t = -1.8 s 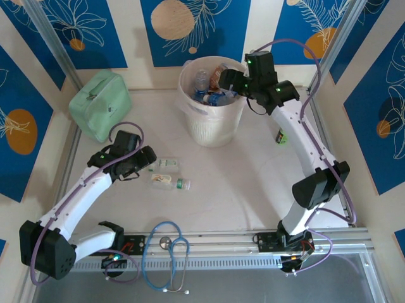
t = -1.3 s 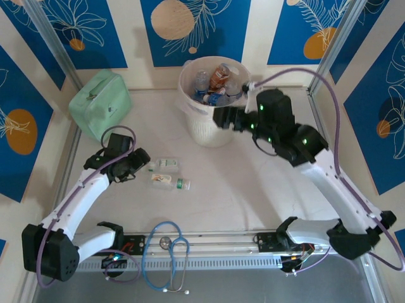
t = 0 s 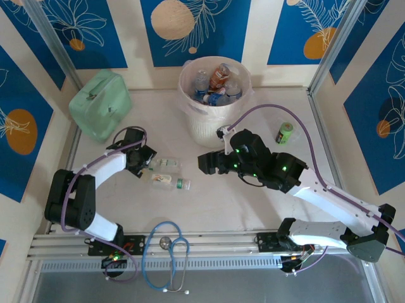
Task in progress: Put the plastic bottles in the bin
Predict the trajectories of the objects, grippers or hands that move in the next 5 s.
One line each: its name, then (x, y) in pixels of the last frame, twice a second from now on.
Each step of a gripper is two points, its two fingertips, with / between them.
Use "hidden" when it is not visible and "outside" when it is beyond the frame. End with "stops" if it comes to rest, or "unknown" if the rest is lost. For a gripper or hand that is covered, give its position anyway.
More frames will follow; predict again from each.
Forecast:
clear bottle with green-white label: (166, 165) (166, 166) (168, 163) (171, 150) (175, 133) (179, 126) (183, 125) (186, 125) (198, 108) (207, 88) (206, 80)
robot's left gripper: (143, 170)/(152, 157) (146, 168)/(154, 156) (149, 160)/(154, 153) (155, 142)/(159, 135) (160, 120)/(162, 116) (167, 102)/(164, 100) (179, 102)/(176, 101) (179, 100)/(175, 99) (183, 98)/(175, 94) (146, 97)/(154, 83) (137, 153)/(151, 140)
robot's right gripper: (200, 158)/(218, 153) (201, 160)/(219, 155) (203, 160)/(220, 154) (203, 159)/(221, 154) (196, 146)/(213, 145) (194, 134)/(209, 139) (187, 127)/(197, 132) (186, 127)/(192, 131) (191, 125)/(196, 128) (212, 79)/(218, 84) (206, 83)/(216, 82)

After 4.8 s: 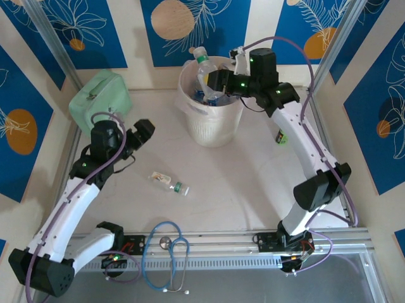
clear bottle with green-white label: (208, 75) (202, 87) (203, 93) (204, 99) stops
clear bottle with cream label: (168, 182) (168, 182) (168, 182) (168, 182) (168, 182) (168, 184) (170, 180) (178, 161) (184, 153) (186, 150) (190, 135)
robot's left gripper: (138, 138)/(151, 125) (136, 157)/(150, 143) (137, 166)/(151, 151) (149, 180)/(163, 165) (148, 182)/(164, 168) (153, 181)/(164, 171) (155, 179)/(164, 171) (165, 152)/(173, 144) (174, 144)/(181, 136) (177, 139)/(184, 132) (167, 130)/(181, 117)
robot's right gripper: (207, 80)/(217, 81) (199, 88)/(215, 82) (200, 93)/(218, 86) (198, 156)/(214, 144) (203, 171)/(220, 161) (205, 169)/(222, 161) (207, 165)/(223, 160) (198, 167)/(213, 164) (186, 168)/(200, 165) (189, 164)/(197, 163) (191, 151)/(199, 150)

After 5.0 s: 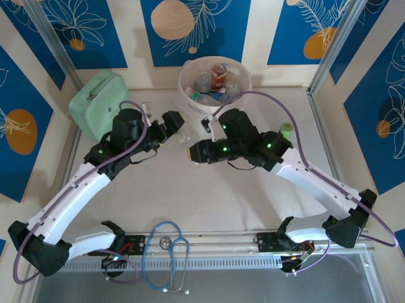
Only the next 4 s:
clear bottle with cream label: (188, 141) (212, 76) (213, 73) (216, 85) stops
robot's left gripper: (168, 133)/(183, 119) (149, 139)/(169, 129) (143, 145)/(164, 137) (142, 146)/(163, 137) (138, 145)/(160, 137) (113, 140)/(139, 137) (108, 154)/(131, 152) (113, 146)/(135, 145) (116, 143)/(138, 142)
robot's right gripper: (191, 153)/(198, 152) (210, 89)/(218, 89) (213, 85)/(221, 85) (212, 85)/(229, 84) (223, 78)/(236, 78) (252, 146)/(276, 149) (275, 164)/(299, 169) (265, 149)/(287, 151) (258, 141)/(279, 141)

